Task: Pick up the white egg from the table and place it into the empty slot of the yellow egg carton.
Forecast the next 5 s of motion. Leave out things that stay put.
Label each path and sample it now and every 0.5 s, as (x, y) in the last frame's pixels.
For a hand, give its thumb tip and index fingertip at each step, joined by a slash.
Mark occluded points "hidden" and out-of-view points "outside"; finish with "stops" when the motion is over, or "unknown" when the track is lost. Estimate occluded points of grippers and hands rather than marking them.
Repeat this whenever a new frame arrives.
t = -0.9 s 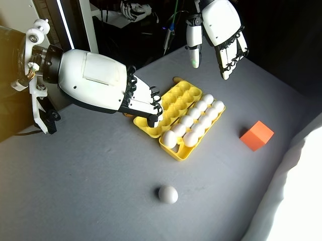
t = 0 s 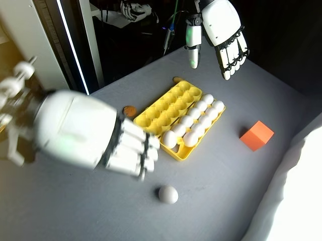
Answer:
left robot hand: (122, 135)/(158, 145) (134, 160)/(169, 170) (149, 181)/(184, 191) (162, 188)/(197, 200) (162, 190)/(195, 204) (162, 190)/(188, 203) (162, 190)/(179, 200) (165, 181)/(181, 190) (169, 169)/(186, 177) (176, 151)/(193, 157) (177, 142)/(196, 144)

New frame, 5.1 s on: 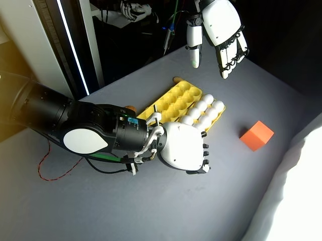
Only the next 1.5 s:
left robot hand: (177, 141)/(196, 142) (175, 137)/(199, 139) (162, 129)/(186, 140) (150, 122)/(173, 141)

